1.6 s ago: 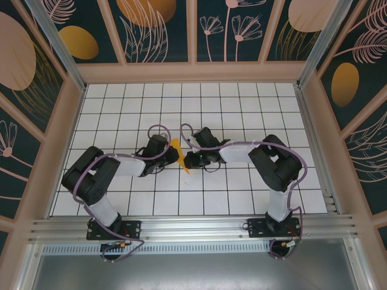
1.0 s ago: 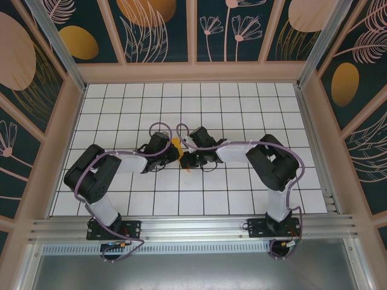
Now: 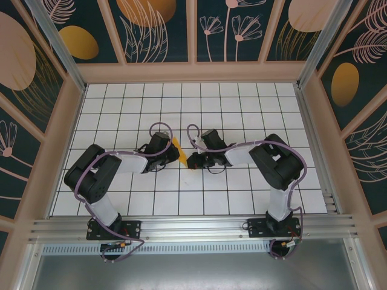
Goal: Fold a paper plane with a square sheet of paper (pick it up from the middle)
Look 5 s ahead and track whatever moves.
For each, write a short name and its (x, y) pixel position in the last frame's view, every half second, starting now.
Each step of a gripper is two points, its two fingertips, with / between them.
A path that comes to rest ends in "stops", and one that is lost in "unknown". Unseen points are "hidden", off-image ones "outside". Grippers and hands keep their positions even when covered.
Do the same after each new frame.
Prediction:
robot's left gripper: (175, 154)/(177, 153) (175, 153)/(177, 153) (175, 153)/(177, 153) (175, 153)/(177, 152) (170, 148)/(173, 147) (166, 145)/(169, 144) (162, 142)/(165, 141) (151, 137)/(156, 135) (142, 137)/(155, 131) (160, 144)/(176, 138) (169, 147)/(179, 143)
robot's right gripper: (188, 166)/(188, 166) (192, 170)/(192, 170) (187, 163)/(188, 163) (184, 166)/(185, 166) (185, 166)/(185, 166) (185, 166)/(185, 166) (185, 166)/(185, 166) (185, 165)/(185, 165) (194, 142)/(203, 141) (214, 146)/(230, 148) (216, 145)/(232, 147)

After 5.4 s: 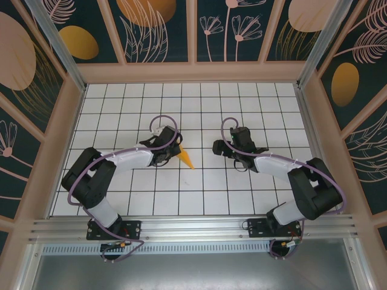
orange paper plane: (177, 149) (182, 146) (187, 150) (192, 158) (193, 161) (193, 161) (193, 161) (193, 160) (193, 159) (193, 153) (191, 136)
robot's left gripper: (170, 149)/(175, 147) (172, 147)/(172, 147) (189, 139)/(189, 139) (188, 156)/(188, 156) (185, 158)/(185, 158) (185, 158)/(185, 158) (185, 159)/(185, 159) (173, 157)/(180, 154) (152, 159)/(169, 151) (141, 161)/(158, 152) (139, 162)/(156, 152)
robot's right gripper: (217, 146)/(232, 148) (217, 146)/(232, 149) (223, 140)/(238, 144) (210, 153)/(226, 155) (197, 164)/(206, 164) (192, 167)/(200, 167) (192, 167)/(198, 167) (196, 167)/(198, 167) (195, 166)/(196, 166) (193, 164)/(194, 164) (194, 138)/(194, 138)

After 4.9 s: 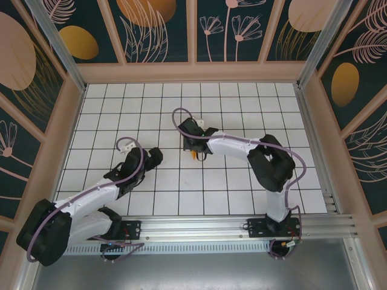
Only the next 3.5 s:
orange paper plane: (192, 137) (190, 134) (189, 131) stops
robot's left gripper: (140, 162)/(157, 152) (138, 163)/(155, 153) (138, 163)/(155, 154) (135, 152)/(153, 144) (110, 138)/(131, 129) (93, 144)/(115, 134) (97, 142)/(118, 135) (102, 136)/(123, 132)
robot's right gripper: (193, 142)/(194, 142) (190, 137)/(190, 137) (187, 136)/(190, 136) (188, 109)/(204, 109) (248, 111)/(270, 118) (278, 127)/(297, 139) (267, 132)/(286, 140) (264, 128)/(285, 132)

